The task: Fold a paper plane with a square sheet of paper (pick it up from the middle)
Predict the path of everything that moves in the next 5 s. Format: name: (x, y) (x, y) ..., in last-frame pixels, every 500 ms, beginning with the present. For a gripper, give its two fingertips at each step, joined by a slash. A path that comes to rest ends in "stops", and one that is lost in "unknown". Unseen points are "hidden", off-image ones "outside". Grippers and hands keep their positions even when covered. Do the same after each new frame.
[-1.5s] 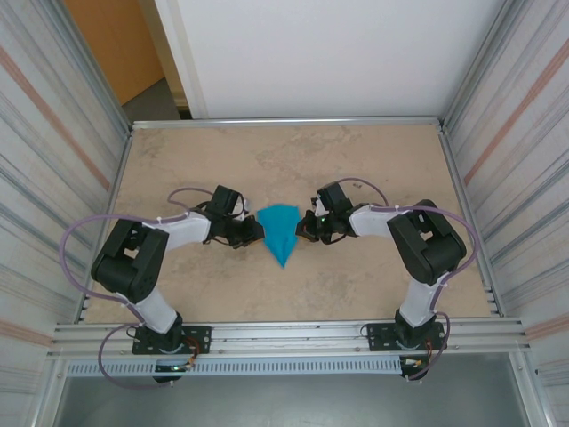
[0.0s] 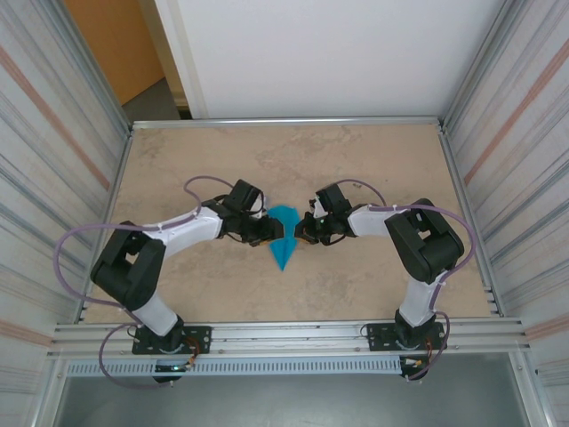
blue paper plane: (282, 232) (282, 233) (283, 234) (285, 234) (286, 232) (287, 230) (286, 231) (283, 229) (278, 215) (275, 198) (275, 194)
robot's left gripper: (273, 240)/(283, 237) (274, 243)/(283, 240) (281, 247)/(292, 245) (280, 250)/(290, 249) (281, 250)/(287, 249) (283, 241)/(288, 240) (282, 247)/(288, 246) (282, 245)/(284, 245) (273, 218)/(274, 218) (269, 209)/(273, 209) (267, 209)/(274, 210)
robot's right gripper: (294, 236)/(295, 236) (294, 236)/(295, 236) (293, 234)/(293, 235) (292, 234)/(293, 234) (291, 231)/(296, 234) (314, 211)/(328, 220) (321, 214)/(335, 223) stops

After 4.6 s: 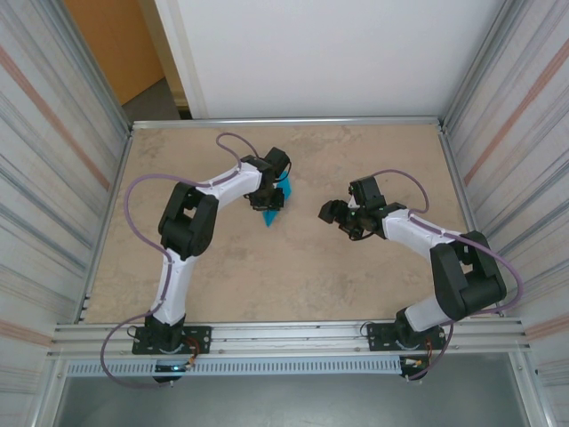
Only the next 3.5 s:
robot's left gripper: (268, 209)/(274, 209) (266, 209)/(275, 209) (265, 201)/(275, 200) (259, 181)/(274, 178) (187, 209)/(218, 200) (153, 221)/(184, 211) (160, 211)/(191, 206) (170, 204)/(200, 204)
robot's right gripper: (322, 216)/(338, 225) (322, 216)/(338, 225) (322, 218)/(338, 227) (340, 197)/(359, 206) (385, 184)/(417, 195) (395, 206)/(426, 216) (383, 195)/(413, 199) (380, 197)/(408, 201)

